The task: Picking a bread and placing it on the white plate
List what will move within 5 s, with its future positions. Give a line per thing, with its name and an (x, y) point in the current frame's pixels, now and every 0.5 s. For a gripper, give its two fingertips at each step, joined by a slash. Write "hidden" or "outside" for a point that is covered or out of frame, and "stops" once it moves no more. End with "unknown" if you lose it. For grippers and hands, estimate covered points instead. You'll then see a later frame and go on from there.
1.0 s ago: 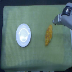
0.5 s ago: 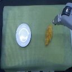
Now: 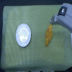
golden bread: (49, 35) (49, 35) (49, 35) (49, 35) (49, 35) (50, 34) (50, 34) (50, 30) (44, 27) (32, 28) (28, 30)
robot gripper: (52, 25)/(61, 25) (49, 26)/(57, 26) (48, 28)/(56, 28) (47, 30)/(54, 30) (47, 31)/(53, 31) (48, 30)/(53, 30) (49, 29)/(54, 29) (49, 25)/(54, 26) (43, 22)/(48, 22) (31, 23)/(36, 23) (27, 25)/(32, 25)

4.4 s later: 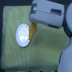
golden bread: (33, 28) (29, 30) (25, 31) (22, 33) (23, 32) (23, 31) stops
robot gripper: (32, 22)/(37, 23) (28, 24)/(33, 25) (24, 26)/(29, 27) (20, 28)/(26, 28) (20, 28)/(27, 29) (19, 28)/(28, 29) (21, 25)/(30, 26) (23, 22)/(32, 22) (28, 20)/(37, 21) (37, 20)/(46, 21) (46, 21)/(56, 22)

